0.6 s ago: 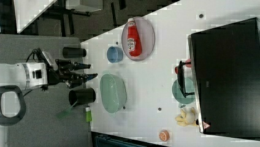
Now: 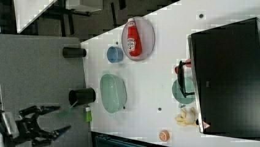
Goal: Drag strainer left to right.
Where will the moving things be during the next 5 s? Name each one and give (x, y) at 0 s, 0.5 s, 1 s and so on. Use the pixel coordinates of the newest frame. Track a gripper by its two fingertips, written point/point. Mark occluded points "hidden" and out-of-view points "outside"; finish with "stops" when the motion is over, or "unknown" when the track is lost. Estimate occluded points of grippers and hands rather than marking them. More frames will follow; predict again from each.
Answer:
green oval strainer: (113, 93) (113, 93) (113, 93) (113, 93) (113, 93) (113, 93) (114, 93) (119, 93) (126, 92) (136, 90) (143, 89)
black robot gripper: (60, 107)/(71, 127) (71, 102)/(79, 118) (81, 97)/(88, 110) (95, 93)/(100, 106) (111, 92)/(114, 105) (117, 90)/(119, 104) (117, 87)/(119, 102) (125, 86)/(127, 101) (133, 84)/(135, 100) (142, 81)/(144, 98) (152, 81)/(153, 99)

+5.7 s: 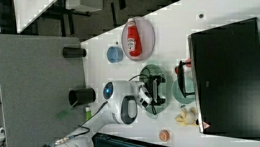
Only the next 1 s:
black robot gripper: (165, 81)/(166, 100) (133, 83)/(137, 102) (104, 84)/(110, 103)

